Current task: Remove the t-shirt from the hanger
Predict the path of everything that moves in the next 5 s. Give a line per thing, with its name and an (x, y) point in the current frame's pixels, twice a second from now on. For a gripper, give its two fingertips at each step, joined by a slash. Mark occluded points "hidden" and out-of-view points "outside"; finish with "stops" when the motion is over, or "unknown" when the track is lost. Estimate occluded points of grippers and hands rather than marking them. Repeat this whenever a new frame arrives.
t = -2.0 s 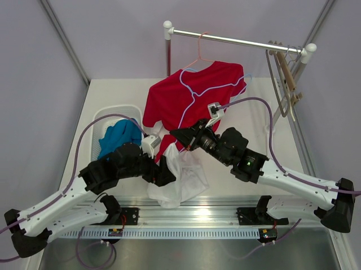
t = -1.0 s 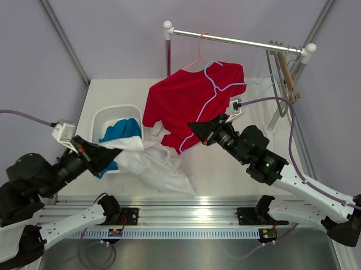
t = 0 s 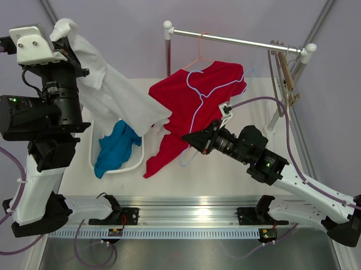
white t-shirt: (114, 93) (97, 106) (100, 118) (112, 126) (119, 136) (119, 136) (119, 134) (114, 135) stops
blue wire hanger: (210, 109) (217, 112) (215, 112) (214, 114) (212, 113) (210, 108) (215, 88) (231, 72) (232, 72) (228, 77) (229, 82)
robot's left gripper: (61, 33)/(61, 33) (45, 36)/(46, 36) (85, 67)/(85, 67) (98, 82)/(98, 82) (112, 125)/(115, 123) (107, 133)/(125, 123) (123, 143)/(141, 144) (139, 154)/(152, 166) stops
robot's right gripper: (183, 136)/(183, 136) (190, 139)/(190, 139) (188, 140)/(188, 140) (189, 143)/(189, 143) (187, 142)/(187, 142) (185, 134)/(185, 134) (189, 104)/(189, 104) (205, 79)/(205, 79) (208, 77)/(208, 77) (207, 83)/(208, 87) (208, 95)/(216, 100)

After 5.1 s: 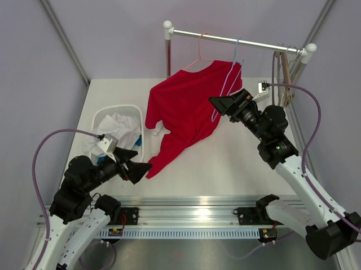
blue wire hanger: (229, 83) (230, 79) (230, 75) (230, 72) (230, 75) (232, 75) (230, 75) (232, 73) (232, 73) (230, 75) (231, 77)
red t-shirt: (189, 109) (189, 109) (189, 109) (189, 109) (189, 109) (195, 102) (192, 107) (190, 116) (190, 127) (187, 139) (185, 141)
pink wire hanger: (200, 67) (200, 67) (200, 67) (200, 67) (200, 67) (199, 65) (196, 69) (190, 85) (185, 109) (179, 122) (176, 124)
robot's left gripper: (138, 152)/(152, 164) (131, 144)/(148, 152) (128, 142)/(145, 150) (131, 144)/(147, 153) (132, 145)/(148, 155) (132, 145)/(148, 155) (134, 145)/(151, 154) (138, 135)/(155, 142) (154, 121)/(167, 120) (175, 121)/(179, 121) (172, 121)/(175, 121)
robot's right gripper: (210, 98)/(218, 103) (218, 120)/(232, 123) (200, 81)/(202, 82) (184, 71)/(193, 74) (184, 65)/(190, 69) (183, 68)/(183, 68) (181, 71)/(182, 71) (176, 91)/(177, 91) (178, 122)/(178, 122) (173, 136)/(174, 136) (168, 137)/(168, 137)

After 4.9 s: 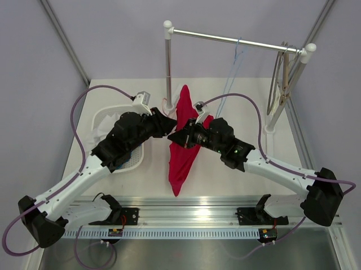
red t-shirt: (186, 141) (182, 138) (165, 164) (160, 168) (156, 170) (153, 167) (142, 170) (141, 182) (149, 201) stops
pink wire hanger: (177, 124) (168, 125) (151, 149) (145, 157) (139, 160) (124, 163) (106, 162) (116, 148) (159, 133) (164, 133) (163, 128)
robot's left gripper: (172, 121)/(176, 120) (162, 121)/(162, 121) (144, 143)/(145, 143) (138, 152)/(138, 152) (133, 154)/(133, 154) (118, 159)/(118, 159) (92, 166)/(93, 167) (105, 152)/(105, 153) (151, 129)/(151, 129) (154, 128)/(155, 128) (153, 125)/(154, 125)
robot's right gripper: (169, 137)/(169, 137) (161, 147)/(170, 143) (177, 133)/(178, 132) (179, 120)/(186, 117) (179, 124)/(181, 122) (187, 114)/(187, 114) (189, 115)/(189, 115) (175, 142)/(181, 139) (166, 143)/(174, 137) (146, 159)/(152, 154) (147, 158)/(147, 158)

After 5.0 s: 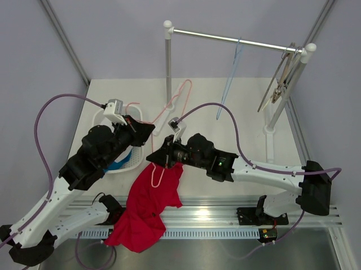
red t-shirt: (149, 201) (149, 201) (149, 201) (148, 202) (154, 192) (139, 151) (118, 124) (114, 134) (117, 142) stops
pink wire hanger: (162, 128) (185, 114) (197, 110) (205, 111) (211, 112) (193, 104) (176, 92) (163, 87) (166, 82) (176, 73) (184, 68)
robot's left gripper: (152, 125)/(154, 125) (136, 153)/(152, 154) (140, 192)/(159, 193) (142, 198)/(160, 199) (157, 179)/(158, 179) (114, 130)/(115, 130) (102, 104)/(103, 104) (102, 118)/(102, 117) (111, 143)/(124, 131) (112, 135)/(128, 127) (127, 134)/(143, 136)
robot's right gripper: (147, 158)/(147, 158) (164, 143)/(164, 143) (174, 138)/(174, 138) (182, 141)/(182, 141) (186, 143)/(186, 143) (178, 143)/(178, 143) (155, 129)/(155, 129) (140, 111)/(140, 111) (143, 98)/(143, 98) (155, 81)/(155, 81) (164, 74)/(164, 74)

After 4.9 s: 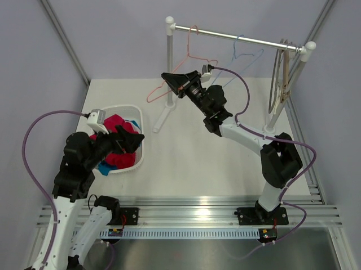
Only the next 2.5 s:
pink wire hanger: (184, 68) (184, 65) (191, 68) (199, 73) (205, 72) (200, 67)
robot's left gripper: (127, 134)/(143, 135) (131, 138)/(147, 142) (137, 143)/(151, 151) (135, 142)/(150, 149) (123, 132)/(140, 138) (112, 132)/(130, 136)
robot's right gripper: (163, 75)/(163, 75) (164, 70)/(164, 70) (174, 68)/(174, 69) (180, 77)/(184, 86) (198, 104)/(209, 107) (219, 139)/(228, 131)

